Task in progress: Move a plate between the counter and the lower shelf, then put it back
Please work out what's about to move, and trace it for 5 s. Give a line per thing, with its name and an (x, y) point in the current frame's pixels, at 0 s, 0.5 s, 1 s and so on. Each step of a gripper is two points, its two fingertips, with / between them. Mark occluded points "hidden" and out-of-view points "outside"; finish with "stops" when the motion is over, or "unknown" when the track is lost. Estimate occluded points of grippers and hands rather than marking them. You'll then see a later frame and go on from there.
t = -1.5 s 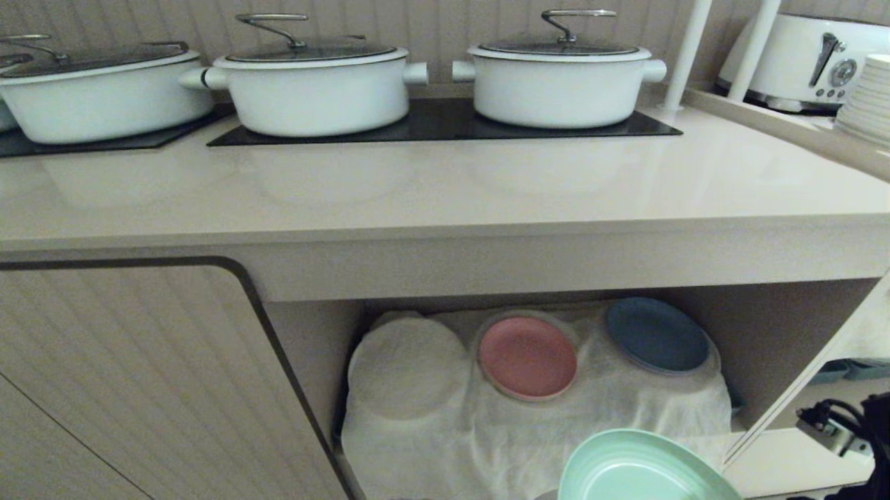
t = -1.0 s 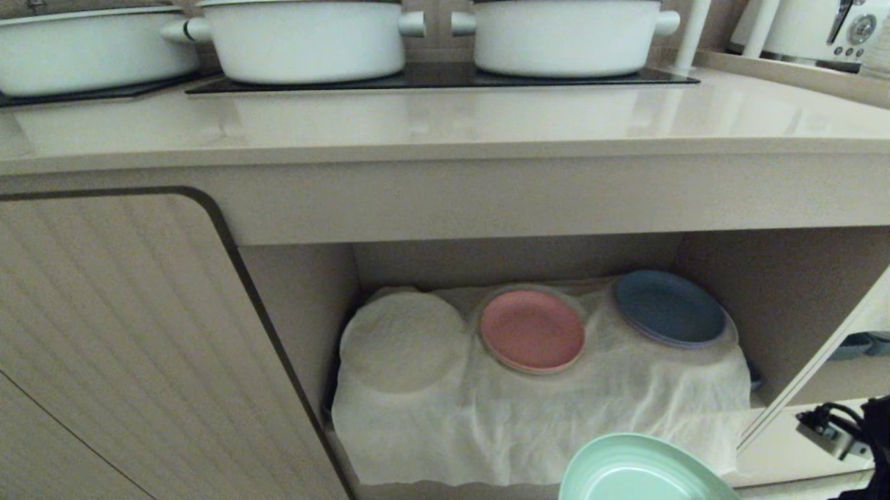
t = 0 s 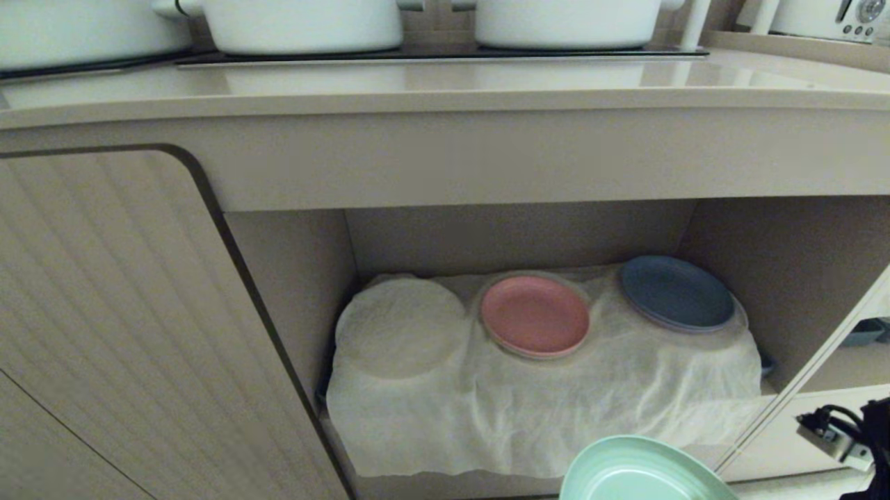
green plate: (658, 499) (646, 481) (635, 462) (616, 442) (570, 417) (523, 392) (484, 376) (468, 360) (456, 352) (442, 354) (432, 342)
right gripper: outside outside outside (686, 447)/(689, 456) (634, 415)/(637, 424) (582, 384)/(585, 391) (542, 372)/(544, 378) (522, 363)/(526, 370) (508, 358)/(512, 365) (493, 357)/(498, 364) (480, 348)/(484, 355)

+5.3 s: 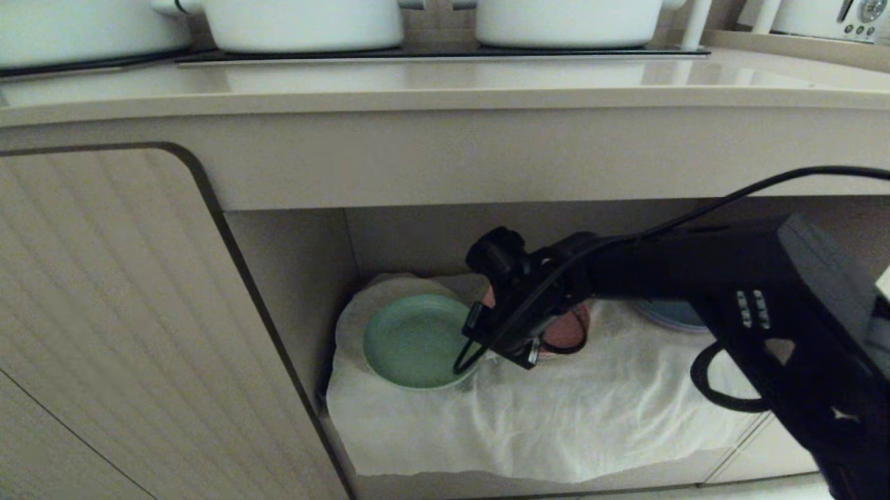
green plate: (423, 340) (418, 340) (410, 336) stops
right gripper: (469, 346)/(473, 353) (461, 343)/(465, 350) (453, 342)/(458, 349) (451, 338)/(455, 345) (448, 335)/(452, 342) (448, 335)/(452, 342) (449, 335)/(453, 342) (449, 335)/(453, 342) (448, 334)/(457, 345) (443, 333)/(467, 352) (439, 334)/(475, 358)

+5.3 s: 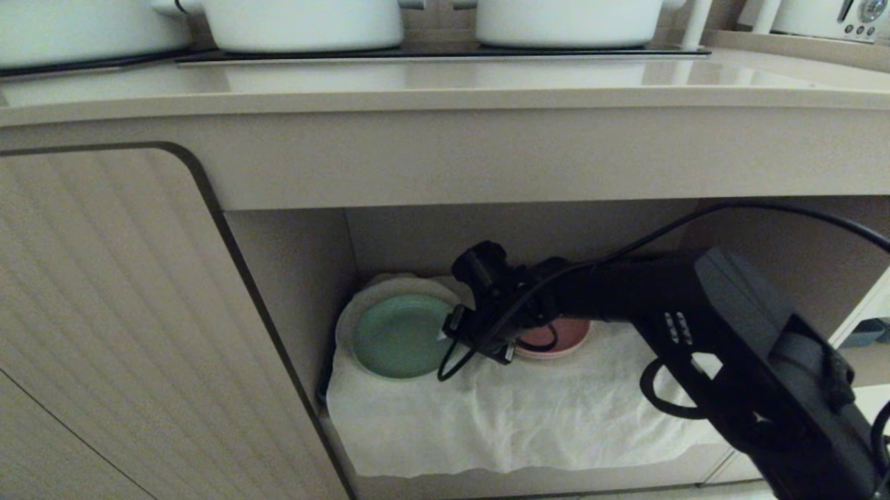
right gripper: (438, 336)/(478, 361) (441, 337)/(484, 364) (461, 355)/(510, 377) (483, 374)/(538, 391) (525, 412)/(590, 418) (563, 449)/(638, 443) outside outside outside outside outside

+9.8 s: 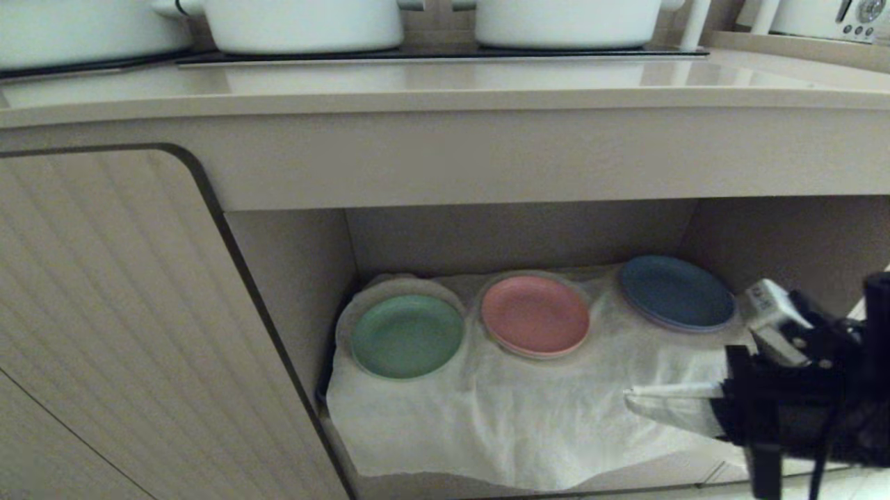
right gripper: (629, 389)/(624, 399) (536, 345)/(536, 353) (481, 338)/(483, 345) (460, 336)/(461, 343) (458, 337)/(460, 344) (456, 335)/(458, 342) (453, 333)/(456, 340) (451, 334)/(455, 341) (448, 335)/(454, 342) (439, 337)/(460, 346) (429, 334)/(469, 348)

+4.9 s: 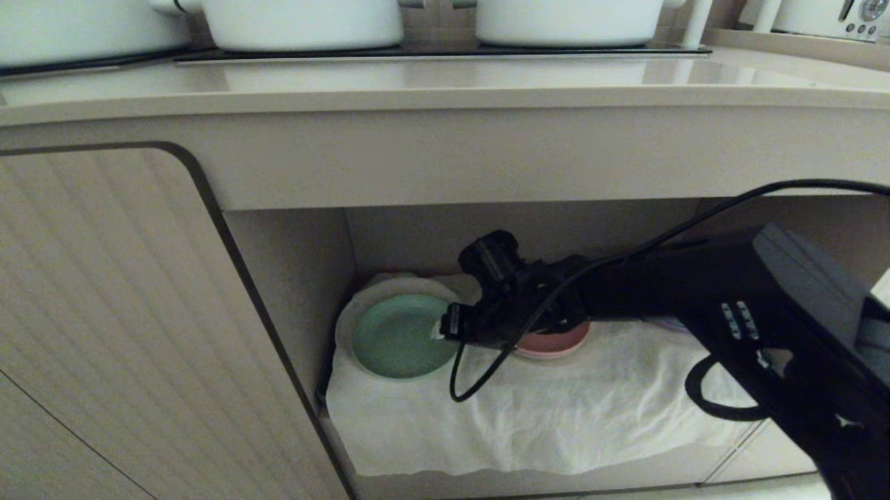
right gripper: (431, 335)/(470, 349) (421, 329)/(463, 347) (416, 328)/(458, 346) (414, 330)/(456, 347) (412, 332)/(454, 349) (407, 331)/(448, 349) (409, 334)/(451, 352) (411, 337)/(452, 354) (407, 339)/(448, 355) (407, 342)/(445, 357) (421, 344)/(435, 353)

